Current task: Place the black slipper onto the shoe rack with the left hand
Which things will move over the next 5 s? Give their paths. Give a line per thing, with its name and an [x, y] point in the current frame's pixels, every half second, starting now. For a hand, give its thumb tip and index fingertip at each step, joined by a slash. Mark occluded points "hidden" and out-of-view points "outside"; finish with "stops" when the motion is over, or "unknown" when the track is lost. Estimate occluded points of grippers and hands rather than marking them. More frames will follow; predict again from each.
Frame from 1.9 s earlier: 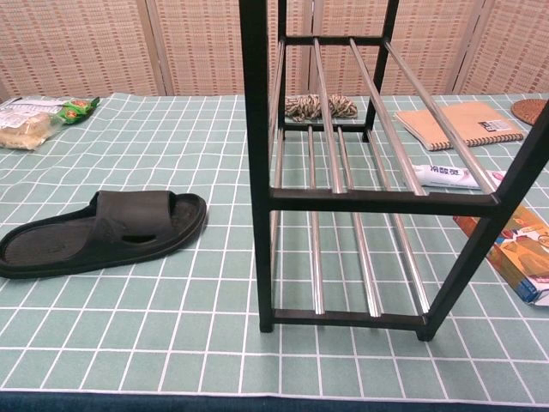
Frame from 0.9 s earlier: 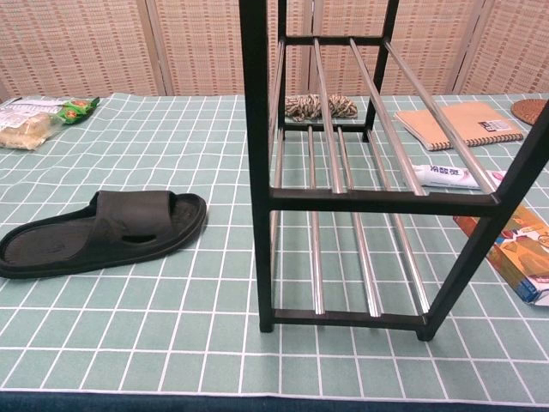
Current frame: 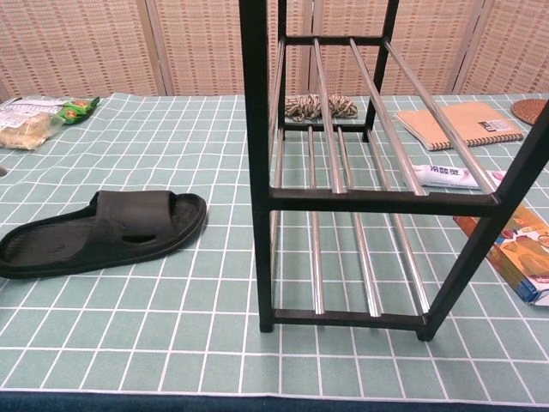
left robot hand: [0, 240]/[7, 173] [1, 247]/[38, 177] [0, 256]/[28, 188] [4, 260]/[38, 192] [21, 262]/[53, 194] [34, 269]/[64, 198] [44, 270]/[73, 201] [49, 271]/[77, 203] [53, 272]/[81, 208] [53, 269]/[78, 213] [57, 261]/[79, 206]

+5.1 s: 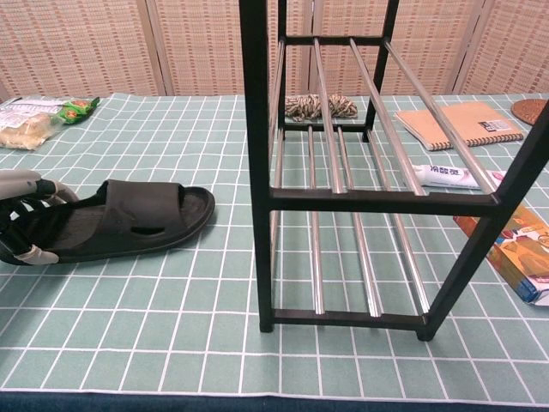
black slipper: [107, 222] [98, 213] [96, 202] [84, 161] [60, 134] [38, 103] [50, 69] [115, 70] [173, 87] [204, 81] [233, 85]
left robot hand: [57, 259]/[80, 204] [42, 252]/[71, 194] [36, 239]/[73, 181] [21, 197]/[63, 141] [0, 161]/[42, 110] [0, 126]/[18, 84] [0, 94]/[22, 42] [17, 97]/[81, 46] [91, 112]/[139, 63] [128, 106]/[166, 53] [158, 118]/[192, 64]

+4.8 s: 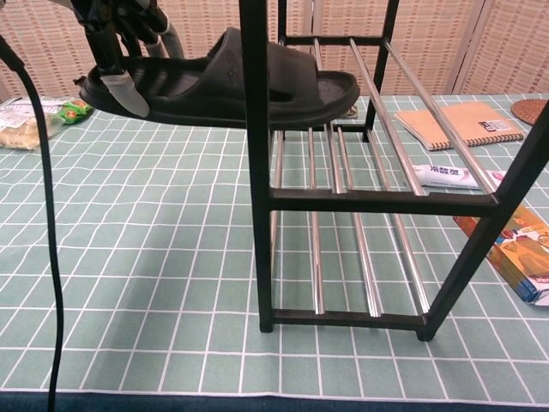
black slipper: [220, 83] [252, 87] [279, 86] [297, 87] [308, 89] [311, 90] [307, 90] [314, 94] stops
left robot hand: [146, 114]/[182, 61] [175, 123]/[208, 68] [203, 118]/[231, 62] [222, 115]/[247, 56] [232, 118]/[256, 58] [235, 120]/[260, 59] [229, 120]/[257, 58] [233, 124]/[267, 54] [233, 126]/[272, 50] [195, 108]/[236, 29] [105, 84]/[151, 8]

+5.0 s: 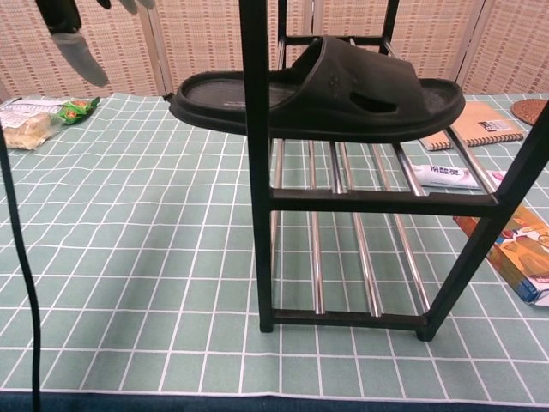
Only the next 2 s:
left robot hand: [105, 84]/[151, 8] [12, 74]/[56, 0] outside outside outside

